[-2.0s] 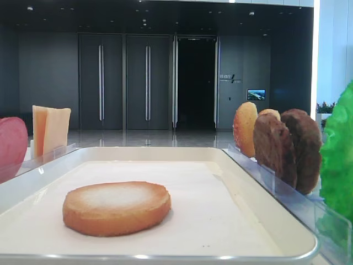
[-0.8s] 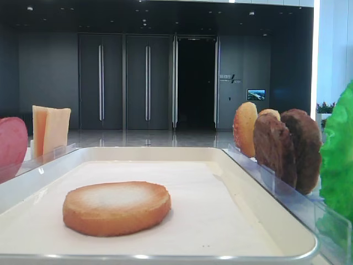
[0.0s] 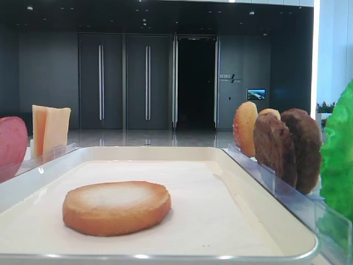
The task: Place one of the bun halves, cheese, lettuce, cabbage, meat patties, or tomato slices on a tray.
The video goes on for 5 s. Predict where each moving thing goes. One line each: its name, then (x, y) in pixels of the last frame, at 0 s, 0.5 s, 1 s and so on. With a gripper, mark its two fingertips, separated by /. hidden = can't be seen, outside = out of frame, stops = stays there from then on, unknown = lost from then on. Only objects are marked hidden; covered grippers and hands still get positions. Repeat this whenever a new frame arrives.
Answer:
green lettuce leaf: (346, 153) (346, 153) (346, 153) (346, 153) (346, 153) (346, 152) (344, 131) (337, 74) (286, 43) (57, 10) (50, 26)

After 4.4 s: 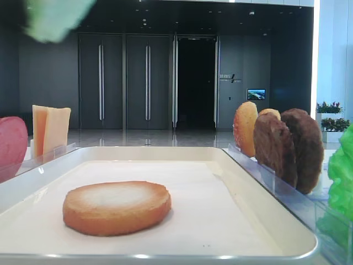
green lettuce leaf: (58, 7) (52, 23) (45, 39) (43, 72) (72, 125) (95, 146) (103, 155) (106, 168) (108, 183) (117, 192) (122, 195)
robot's right gripper: outside outside outside (84, 27)/(87, 34) (111, 95)/(115, 100) (121, 111)/(124, 116) (129, 120)/(132, 124) (129, 121)/(141, 134) (135, 150)/(159, 170) (144, 136)/(169, 151) (169, 95)/(193, 109)

